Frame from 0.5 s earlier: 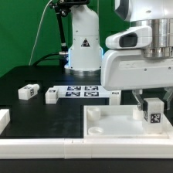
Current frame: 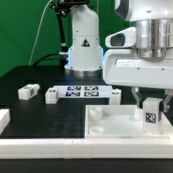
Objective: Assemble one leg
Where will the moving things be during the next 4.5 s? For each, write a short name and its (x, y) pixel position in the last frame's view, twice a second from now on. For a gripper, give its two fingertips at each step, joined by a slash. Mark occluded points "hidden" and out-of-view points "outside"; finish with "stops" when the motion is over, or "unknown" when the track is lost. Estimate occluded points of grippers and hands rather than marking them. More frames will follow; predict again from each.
white table leg with tags: (153, 117) (153, 117) (154, 117) (154, 117) (154, 117) (154, 117) (153, 117) (151, 117) (145, 117) (139, 117)
white square tabletop: (127, 123) (127, 123) (127, 123) (127, 123) (127, 123) (127, 123) (126, 123) (124, 123) (119, 123) (114, 122)
gripper: (146, 108)/(160, 110) (147, 107)/(157, 111) (143, 106)/(163, 112) (138, 108)/(171, 110) (137, 110)/(169, 108) (140, 110)/(165, 108) (146, 109)/(160, 109) (143, 108)/(158, 110) (131, 107)/(144, 110) (124, 105)/(152, 112)

